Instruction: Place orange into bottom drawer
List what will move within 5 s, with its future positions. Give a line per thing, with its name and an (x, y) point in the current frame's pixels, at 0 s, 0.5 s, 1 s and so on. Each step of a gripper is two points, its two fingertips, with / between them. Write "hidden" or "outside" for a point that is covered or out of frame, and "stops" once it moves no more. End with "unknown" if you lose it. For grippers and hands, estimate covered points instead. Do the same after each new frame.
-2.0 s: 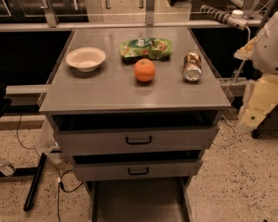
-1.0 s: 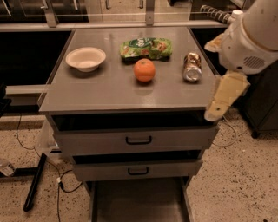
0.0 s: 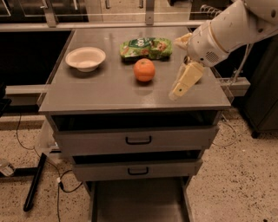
robot gripper: (172, 98)/(175, 42) (170, 97)/(172, 42) (163, 93)/(165, 42) (155, 89)/(160, 44) (148, 86)/(156, 46) (141, 86)/(150, 49) (139, 88)/(149, 53) (137, 83)/(144, 59) (137, 80)/(142, 62) (139, 80)/(143, 62) (143, 80)/(147, 61)

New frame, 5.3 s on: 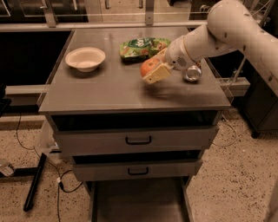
orange fruit: (152, 69) (167, 81) (188, 101) (194, 128) (190, 152) (188, 154) (181, 169) (176, 183) (172, 190) (171, 191) (167, 191)
robot gripper: (146, 80)/(150, 60) (161, 93)/(166, 69) (180, 114)/(184, 88) (186, 141)/(191, 114) (182, 165)/(186, 137) (180, 167)/(184, 140) (174, 181)/(178, 156) (169, 195)/(172, 171) (166, 201)/(170, 178) (165, 202)/(169, 180) (160, 200)/(165, 180)

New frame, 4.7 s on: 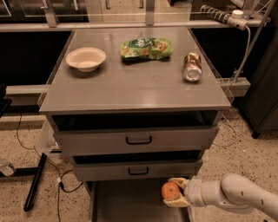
orange fruit: (171, 191) (165, 192) (161, 194) (158, 196) (154, 200) (152, 205) (149, 206) stops
robot gripper: (165, 202)/(169, 180) (159, 201)/(164, 181) (155, 203)/(161, 184) (152, 205)/(158, 187) (149, 209)/(155, 191) (146, 213)/(151, 195) (144, 215)/(149, 197) (144, 214)/(149, 196) (143, 214)/(149, 196) (144, 216)/(150, 194) (147, 220)/(154, 189)

